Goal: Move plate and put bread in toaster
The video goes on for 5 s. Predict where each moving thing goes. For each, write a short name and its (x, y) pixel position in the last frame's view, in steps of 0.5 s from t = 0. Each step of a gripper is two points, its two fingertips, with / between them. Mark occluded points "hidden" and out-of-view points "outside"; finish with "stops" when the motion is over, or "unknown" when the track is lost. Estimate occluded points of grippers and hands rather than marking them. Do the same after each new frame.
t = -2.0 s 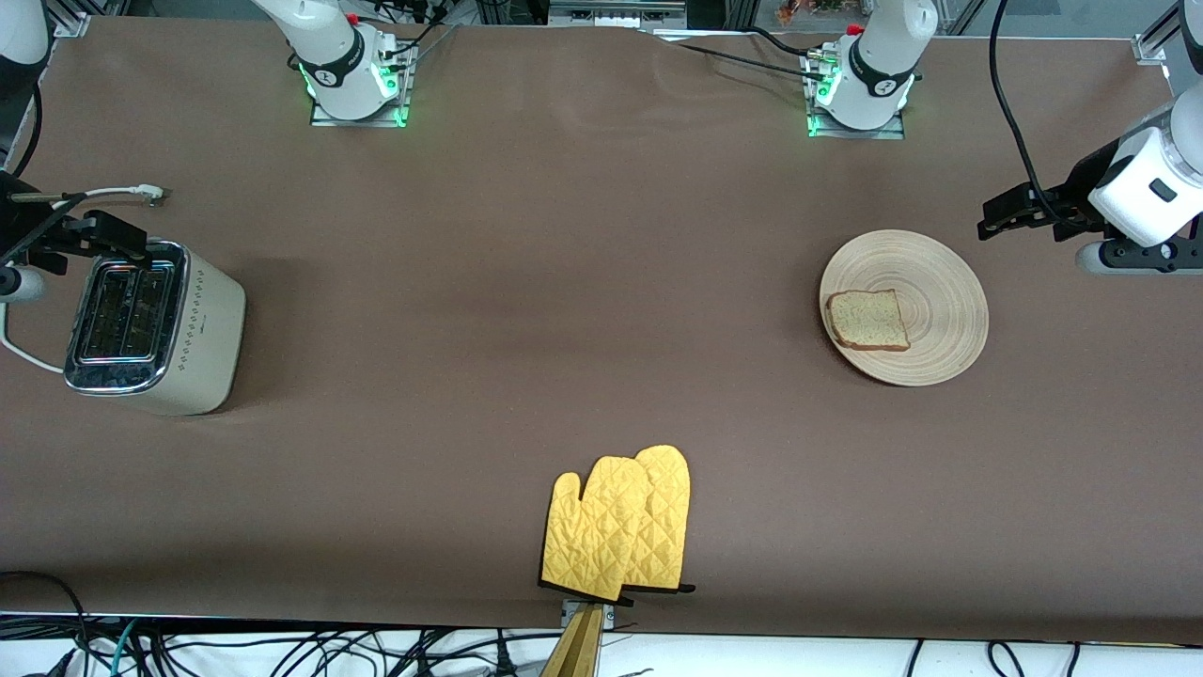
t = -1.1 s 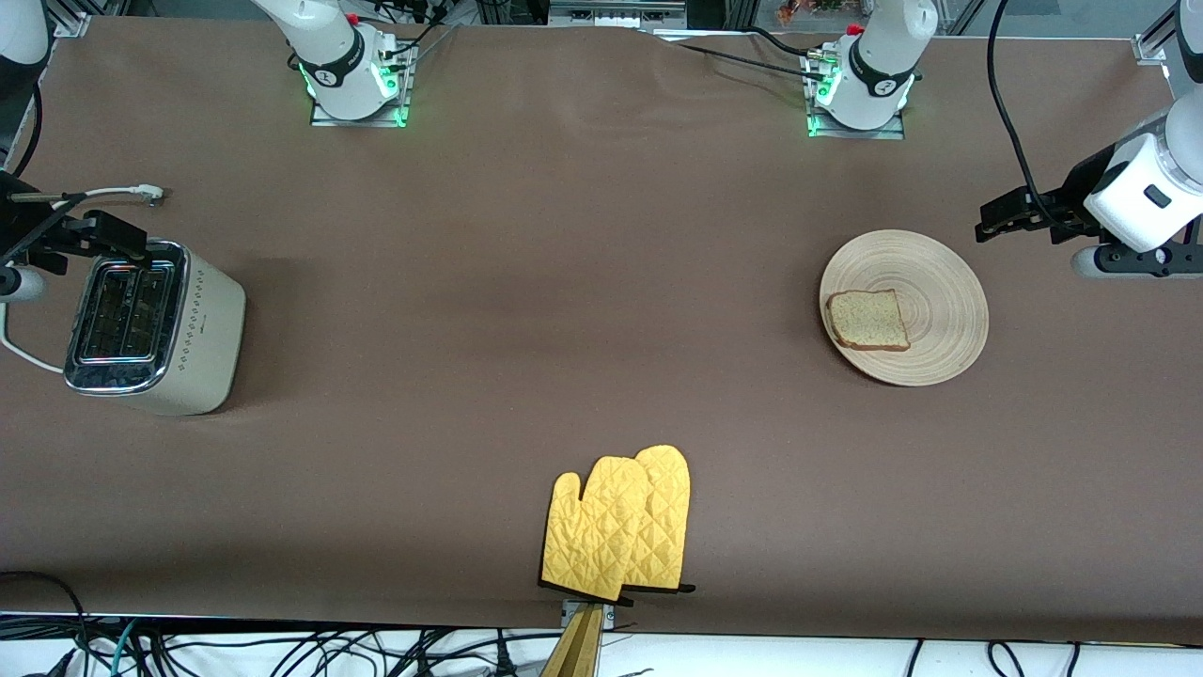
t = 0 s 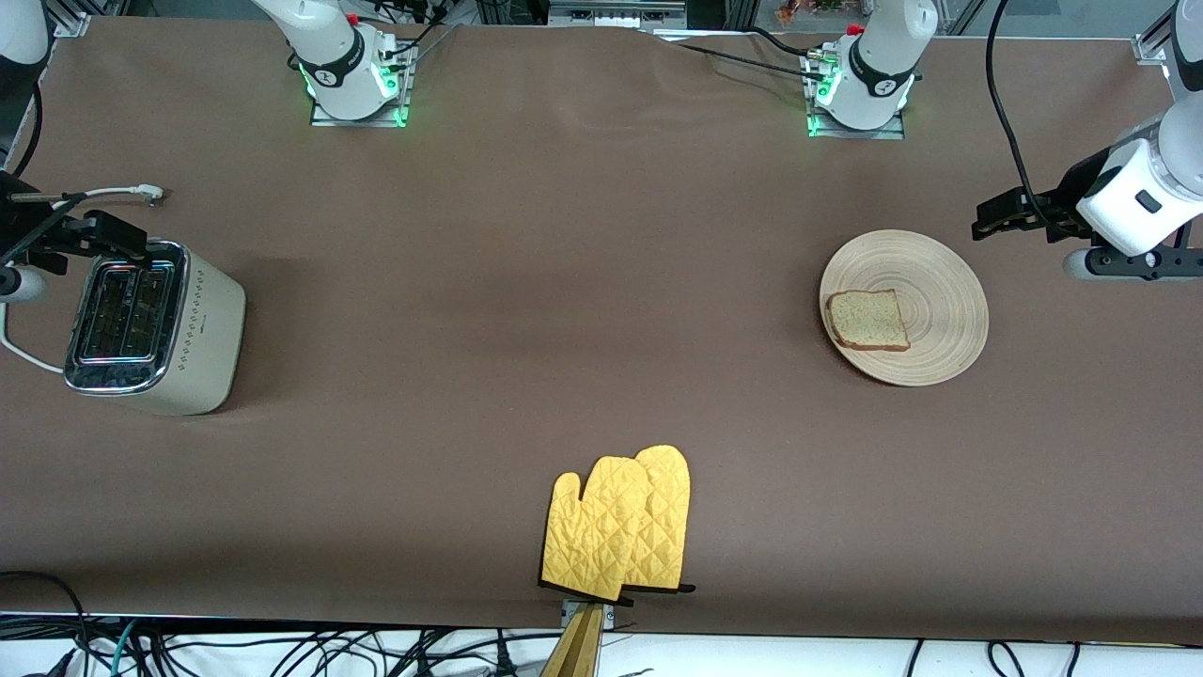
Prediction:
robot's left gripper: (977, 232)/(1046, 233) (977, 232)/(1045, 233) (978, 231)/(1047, 232) (990, 232)/(1057, 231) (1046, 256)/(1101, 254) (1039, 295)/(1069, 296) (1011, 310)/(1026, 314) (1006, 308)/(1014, 315) (988, 309)/(993, 315) (978, 308)/(979, 312) (965, 306)/(966, 309)

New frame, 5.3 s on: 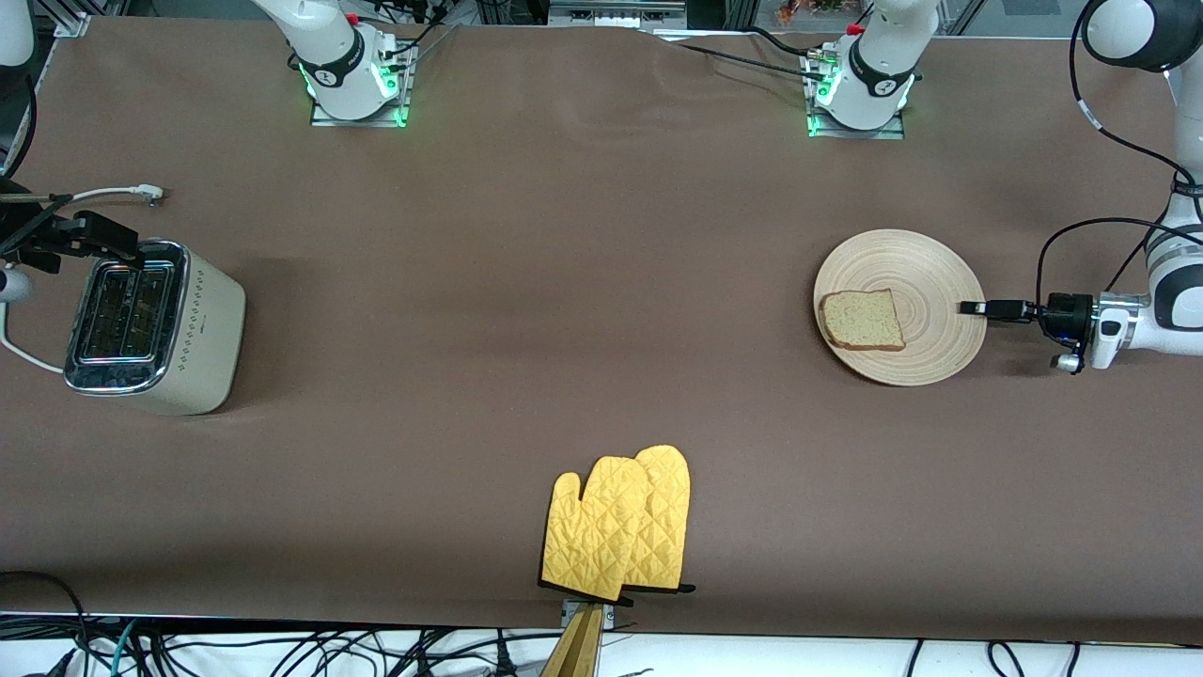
round wooden plate: (900, 307) (895, 308) (875, 317) (811, 313) (713, 325) (630, 344) (605, 347) (593, 346) (582, 344) stops
slice of bread: (861, 320) (861, 331) (843, 336) (776, 332) (676, 346) (594, 367) (570, 368) (560, 365) (549, 362) stops
robot's left gripper: (962, 306)/(963, 308) (958, 305)/(958, 306) (940, 317)/(939, 318) (886, 322)/(885, 323) (786, 334)/(787, 334) (697, 346)/(698, 346) (641, 341)/(644, 342) (643, 340)/(648, 341) (661, 353)/(679, 353) (731, 350)/(760, 355) (834, 260)/(892, 274)
robot's right gripper: (61, 265)/(139, 263) (61, 265)/(139, 263) (62, 265)/(140, 263) (63, 266)/(140, 263) (62, 266)/(139, 263) (61, 266)/(138, 263) (79, 276)/(153, 272) (103, 288)/(174, 284) (141, 298)/(211, 290) (279, 328)/(343, 324) (384, 353)/(441, 349)

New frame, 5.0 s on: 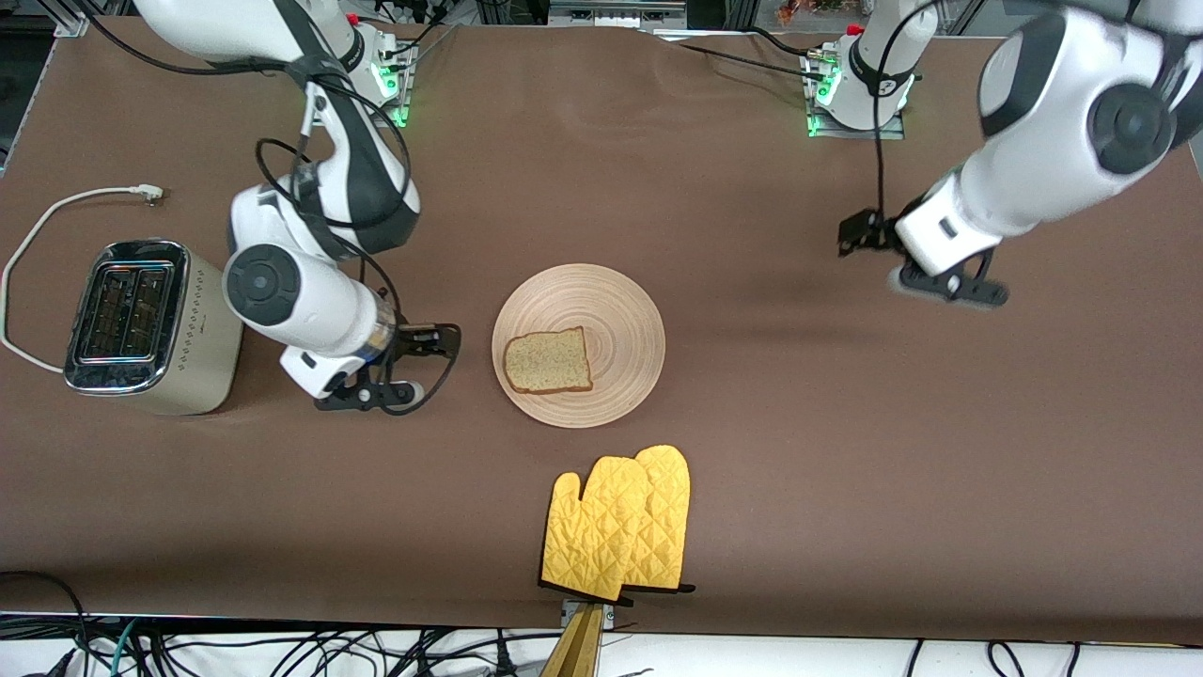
robot's left gripper: (841, 252)/(900, 265) (932, 151)/(1009, 154) (958, 176)/(1036, 174) (986, 192)/(1064, 187) (1013, 196)/(1094, 188) (1007, 216)/(1089, 208) stops
robot's right gripper: (388, 356)/(445, 352) (456, 377)/(509, 369) (479, 383)/(530, 373) (488, 378)/(538, 368) (496, 376)/(545, 365) (497, 377)/(546, 366) (501, 376)/(546, 366) stops

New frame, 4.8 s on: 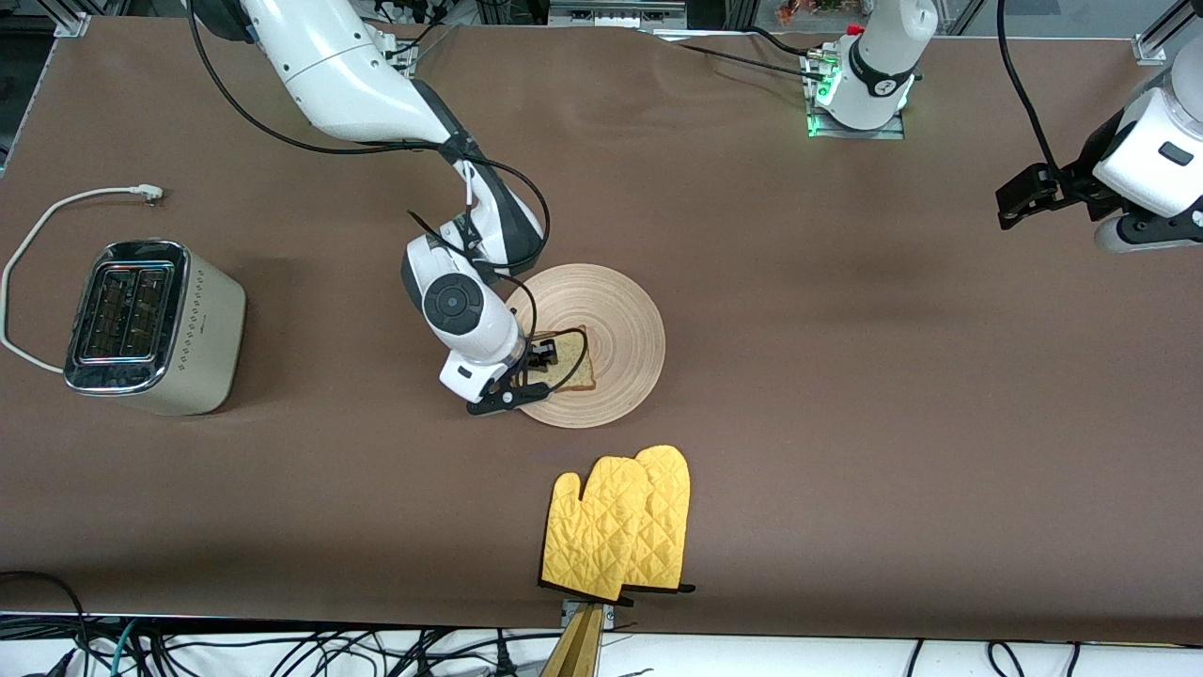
slice of bread: (551, 359) (557, 359) (566, 360) (561, 363) (464, 359) (291, 323) (132, 309) (91, 311) stops
robot's left gripper: (1005, 220)/(1087, 212) (1005, 220)/(1086, 212) (1004, 220)/(1086, 212) (1004, 220)/(1086, 212) (1004, 220)/(1086, 212) (1001, 220)/(1083, 212) (998, 220)/(1080, 211) (991, 219)/(1073, 211) (991, 219)/(1072, 211) (989, 218)/(1071, 210) (980, 216)/(1062, 210)
robot's right gripper: (506, 375)/(541, 367) (512, 374)/(536, 368) (529, 367)/(535, 366) (527, 369)/(529, 368) (444, 351)/(447, 351) (244, 310)/(247, 311) (52, 280)/(56, 281) (10, 292)/(14, 292) (8, 297)/(13, 297) outside/(1, 301) (6, 316)/(10, 316)

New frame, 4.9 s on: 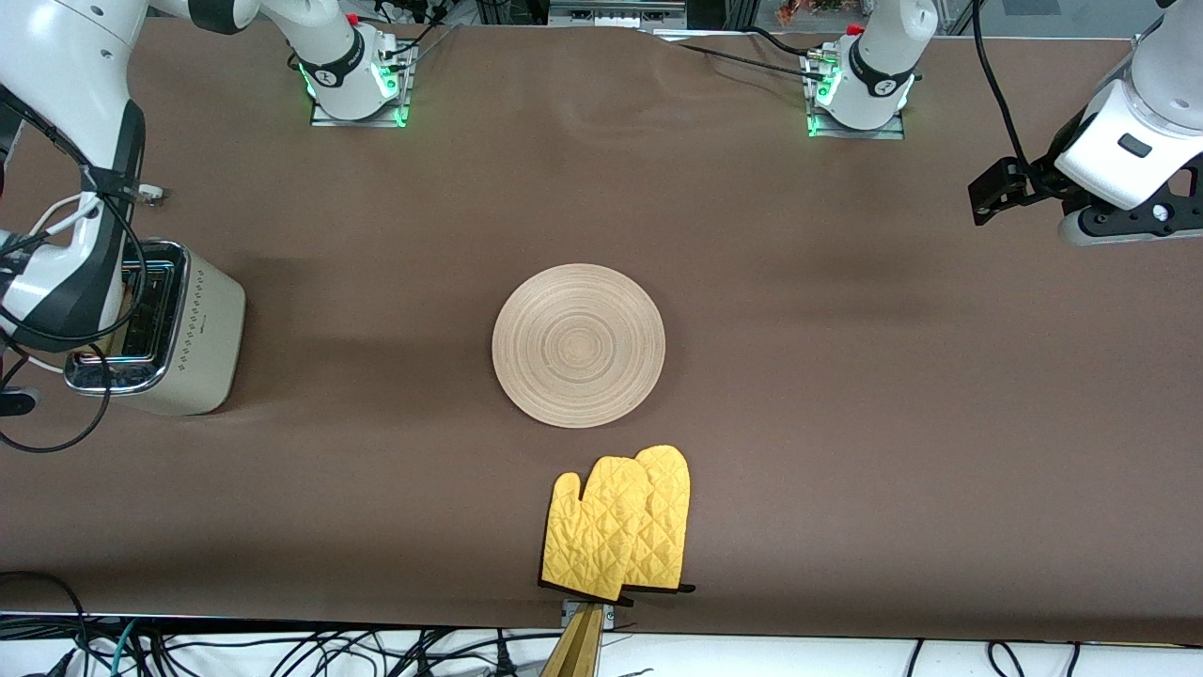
robot's left gripper: (980, 216)/(1062, 210) (980, 216)/(1062, 210) (981, 217)/(1063, 210) (983, 217)/(1065, 210) (983, 217)/(1065, 210) (986, 216)/(1069, 209) (995, 217)/(1078, 209) (1023, 238)/(1103, 225) stops
robot's right gripper: (3, 313)/(8, 314) (9, 324)/(14, 324) (24, 320)/(28, 320) (54, 321)/(58, 321) (49, 323)/(81, 325) (15, 326)/(98, 332) (112, 350)/(187, 348) (224, 362)/(290, 350) (187, 349)/(253, 333) (50, 297)/(129, 287) (78, 273)/(153, 264)

